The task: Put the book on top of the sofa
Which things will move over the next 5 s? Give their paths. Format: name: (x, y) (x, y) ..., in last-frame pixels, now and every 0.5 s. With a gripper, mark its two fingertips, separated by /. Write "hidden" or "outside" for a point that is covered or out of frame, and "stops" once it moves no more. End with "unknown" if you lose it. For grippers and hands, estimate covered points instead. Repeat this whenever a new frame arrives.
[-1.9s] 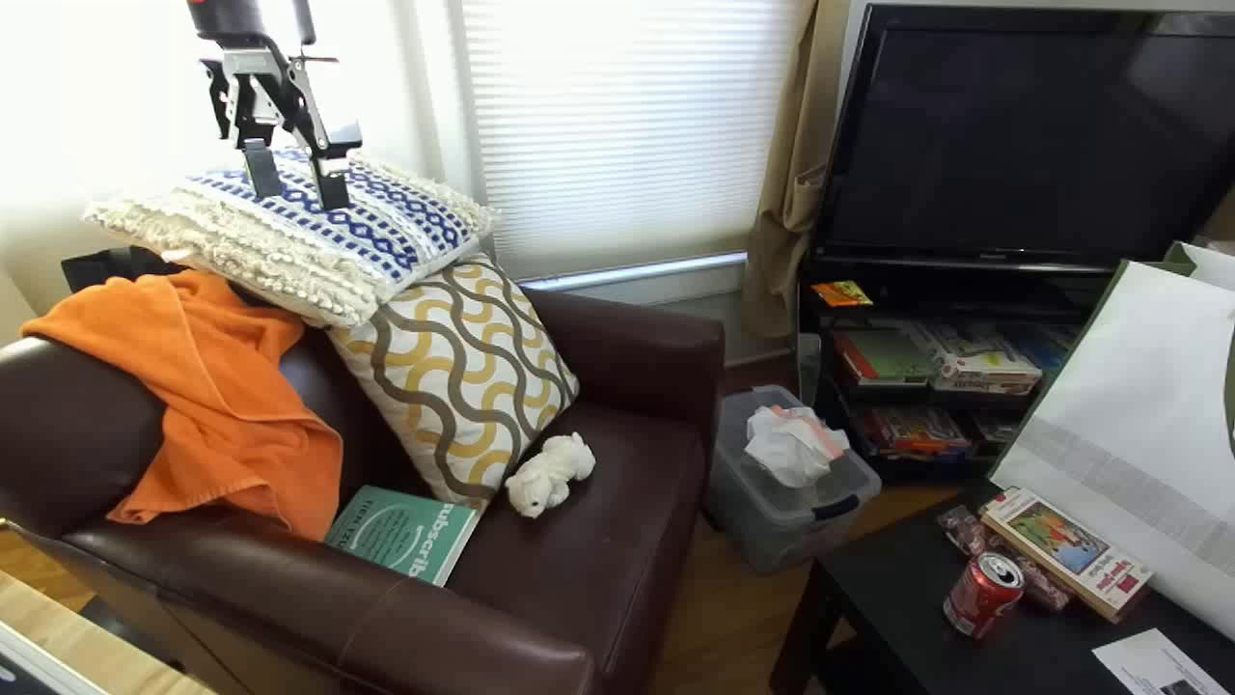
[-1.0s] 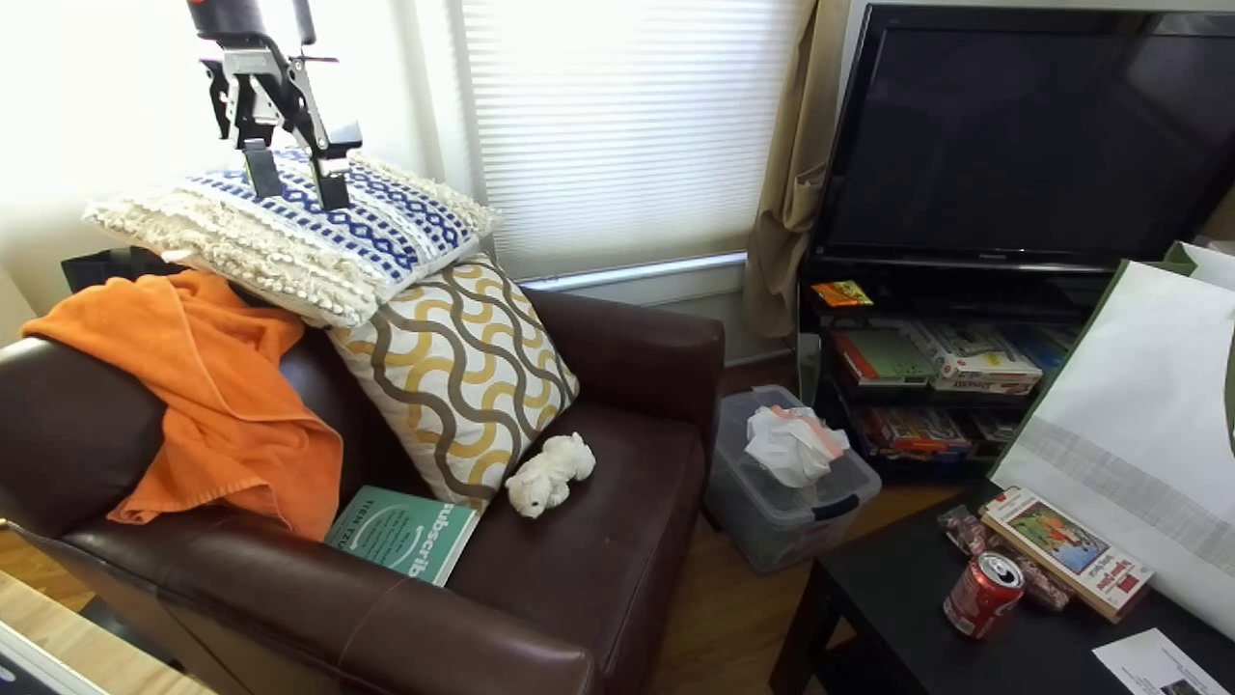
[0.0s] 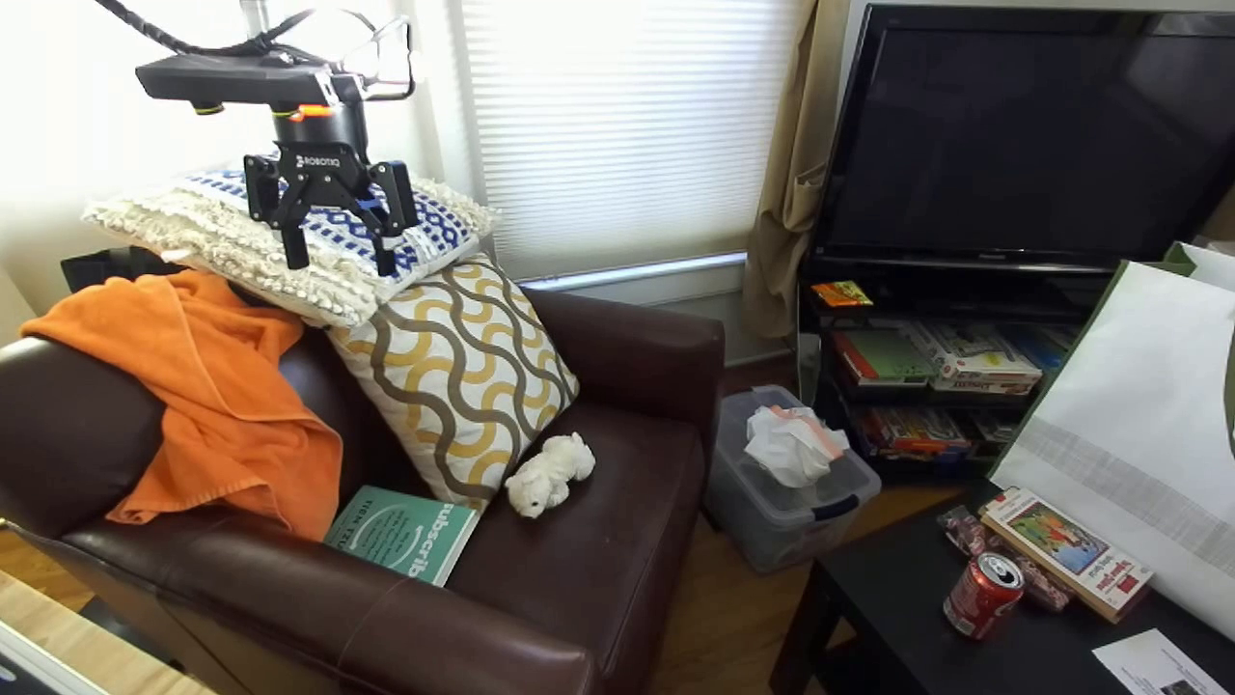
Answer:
gripper: (387, 275)/(304, 270) (392, 270)/(309, 265) (461, 337)/(368, 327) (463, 403)/(376, 379) (498, 380)/(417, 355) (500, 419)/(436, 388) (520, 478)/(467, 445) (521, 479)/(468, 446) (498, 525)/(450, 494) (486, 541)/(439, 519) (476, 536)/(429, 518)

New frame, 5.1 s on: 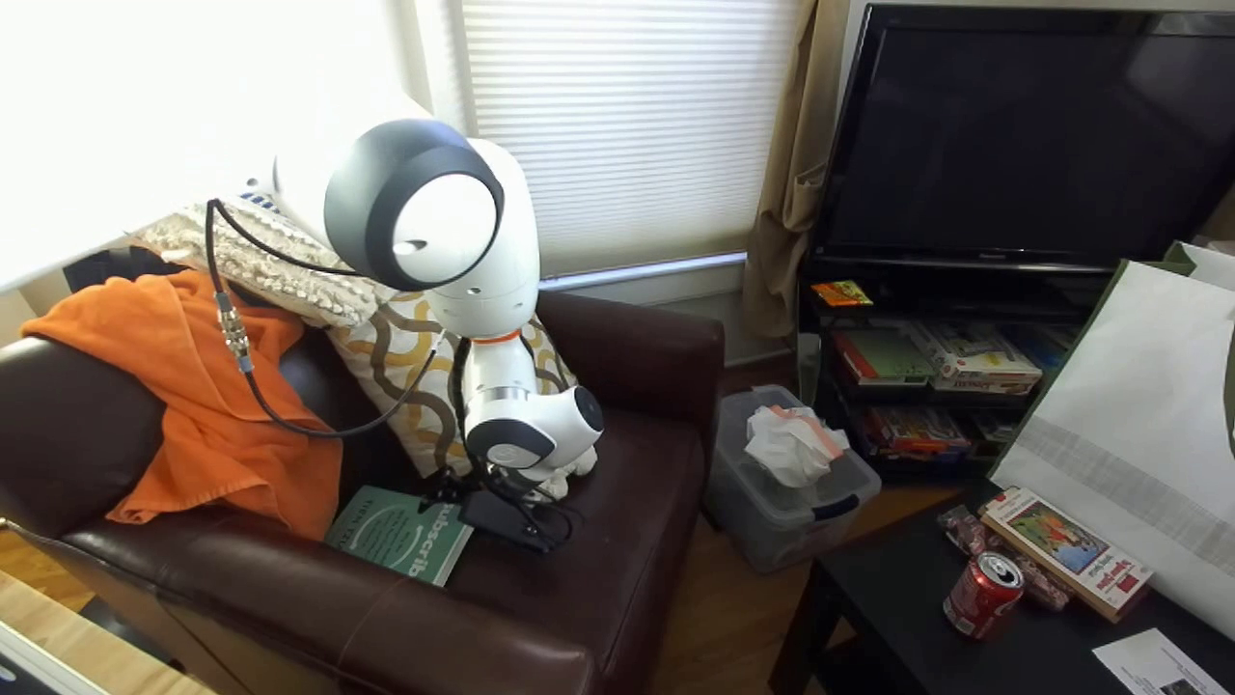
teal hardcover book: (399, 537) (387, 533) (384, 531) (383, 532) (382, 533) (384, 527) (377, 510) (373, 468) (382, 423) (376, 417) (318, 378)
gripper: (470, 531)/(424, 514) (439, 532)/(399, 511) (436, 538)/(397, 506) (438, 541)/(408, 527) (434, 534)/(412, 531) (430, 505)/(411, 506) (421, 475)/(403, 474) (422, 448)/(404, 446) (456, 408)/(439, 402) (453, 411)/(439, 403) (399, 362)/(385, 353)

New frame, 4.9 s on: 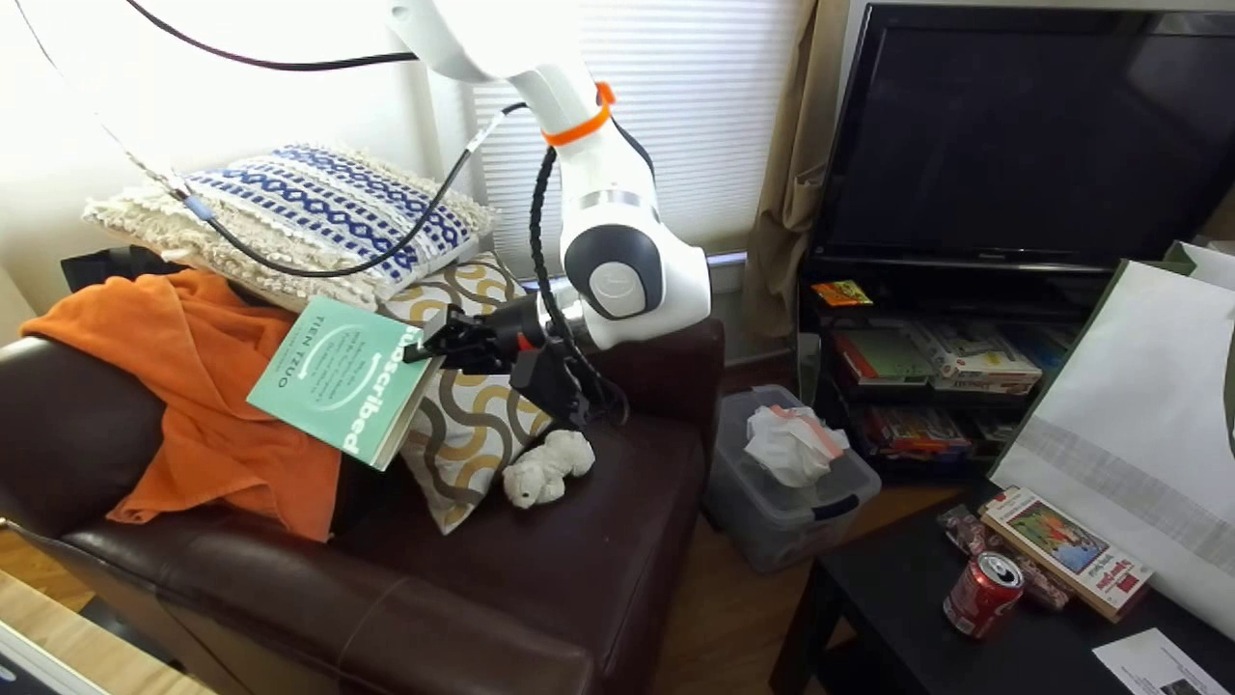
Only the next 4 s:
teal hardcover book: (345, 380) (244, 373) (224, 364) (198, 344) (163, 316) (129, 287) (108, 286) stops
gripper: (419, 371)/(406, 363) (332, 359)/(318, 348) (315, 357)/(301, 346) (265, 316)/(251, 305) (215, 288)/(203, 276) (204, 269)/(193, 256) (191, 279)/(179, 267) (199, 290)/(172, 263) (226, 317)/(166, 278)

